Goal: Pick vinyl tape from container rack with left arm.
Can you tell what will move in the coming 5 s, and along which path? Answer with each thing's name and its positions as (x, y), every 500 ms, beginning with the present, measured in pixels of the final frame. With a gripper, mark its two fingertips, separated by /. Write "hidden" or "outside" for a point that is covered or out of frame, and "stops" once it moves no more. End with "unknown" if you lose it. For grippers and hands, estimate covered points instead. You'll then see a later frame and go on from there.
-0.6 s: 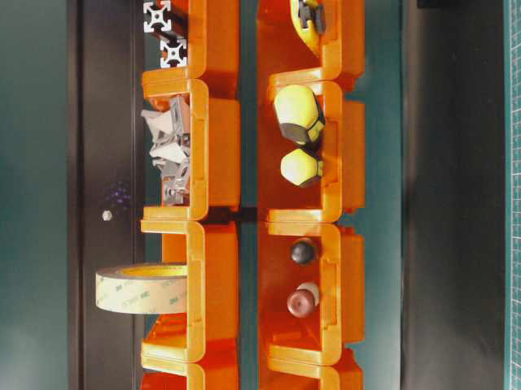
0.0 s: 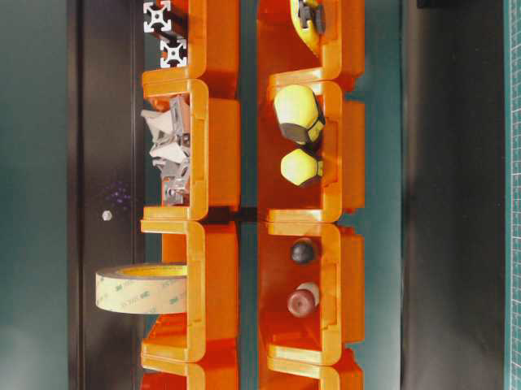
red vinyl tape roll: (165, 383) (165, 383) (165, 383) (165, 383) (165, 383) (21, 377) hidden (322, 331) hidden hidden hidden
black robot gripper: outside outside outside outside outside outside outside (324, 341)/(335, 372) (366, 335)/(385, 375) (437, 325)/(467, 380) (430, 321)/(462, 385)

